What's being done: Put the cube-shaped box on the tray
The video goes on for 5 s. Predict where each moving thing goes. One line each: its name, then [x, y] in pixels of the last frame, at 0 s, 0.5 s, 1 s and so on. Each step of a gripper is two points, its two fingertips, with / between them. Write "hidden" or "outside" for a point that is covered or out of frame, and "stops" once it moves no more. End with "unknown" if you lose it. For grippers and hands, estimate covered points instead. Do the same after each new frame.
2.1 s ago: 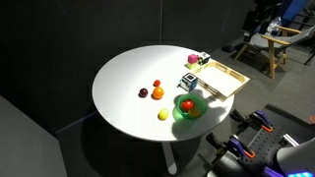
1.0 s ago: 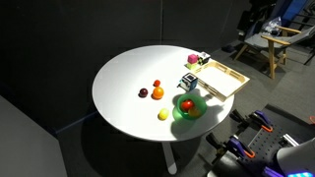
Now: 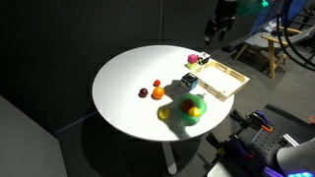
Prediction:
gripper: [220, 41]/[208, 46] [208, 47]/[196, 51] [202, 52]/[191, 56] [202, 52]/[190, 56] [202, 55]/[190, 59] [200, 64]/[190, 68] [196, 70]/[187, 75] [194, 73]/[186, 79] [193, 75]/[185, 81] [193, 75]/[186, 81] [191, 76]/[189, 78]

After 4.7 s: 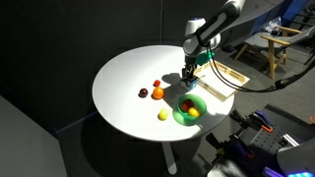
blue and black cube box: [189, 82] [191, 79] [195, 74] [203, 69] [209, 67] [209, 69] [207, 74] stops
gripper: [192, 76]/[186, 80] [192, 75]/[191, 76] [197, 69]/[195, 69] [204, 63]/[203, 64] [212, 62]/[211, 62] [210, 64]/[209, 65] [211, 68]/[206, 70] [212, 66]/[203, 71] [211, 64]/[201, 69] [211, 66]/[201, 71] [214, 66]/[204, 73]

